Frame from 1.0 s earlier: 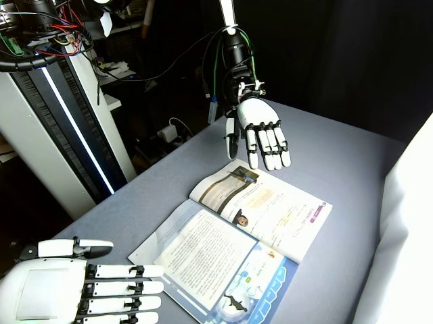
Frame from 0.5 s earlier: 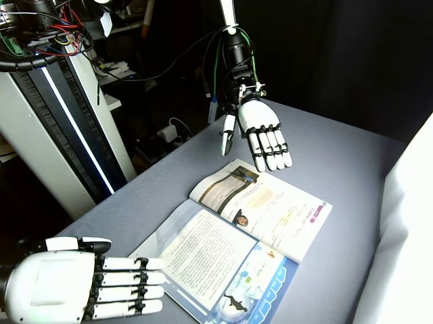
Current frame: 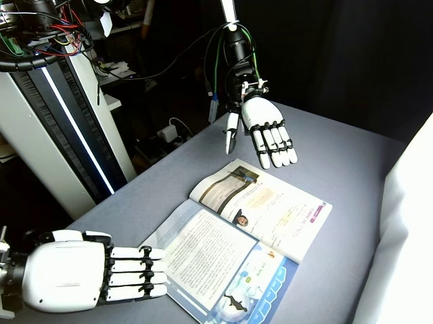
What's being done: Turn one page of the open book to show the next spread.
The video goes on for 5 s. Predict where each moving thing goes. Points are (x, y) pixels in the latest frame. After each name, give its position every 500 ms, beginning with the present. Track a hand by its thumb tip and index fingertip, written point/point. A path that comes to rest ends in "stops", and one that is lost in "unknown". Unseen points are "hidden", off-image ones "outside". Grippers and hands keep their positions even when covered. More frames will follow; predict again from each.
book page with blue illustration: (216, 268) (216, 268) (217, 266) (223, 259) (231, 249) (242, 230) (256, 218) (263, 210) (262, 203) (260, 205) (259, 207)
left white robot hand: (111, 238)/(164, 254) (112, 235)/(162, 252) (115, 234)/(165, 250) (127, 230)/(175, 242) (143, 223)/(188, 229) (163, 212)/(207, 212) (185, 187)/(227, 181) (196, 156)/(233, 144) (214, 138)/(240, 129) (220, 120)/(251, 107) (201, 136)/(244, 123)
right white robot hand: (227, 154)/(267, 168) (232, 152)/(272, 164) (234, 150)/(276, 160) (236, 147)/(278, 155) (239, 144)/(281, 150) (240, 143)/(282, 147) (248, 139)/(286, 143) (257, 132)/(297, 132) (271, 120)/(315, 115) (268, 111)/(313, 117) (260, 118)/(306, 117)

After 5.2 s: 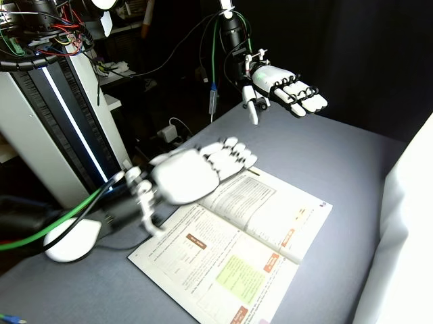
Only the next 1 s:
left white robot hand: (187, 151)/(237, 140) (151, 199)/(206, 206) (132, 213)/(185, 236)
right white robot hand: (256, 124)/(303, 115) (237, 131)/(286, 128) (229, 133)/(280, 132)

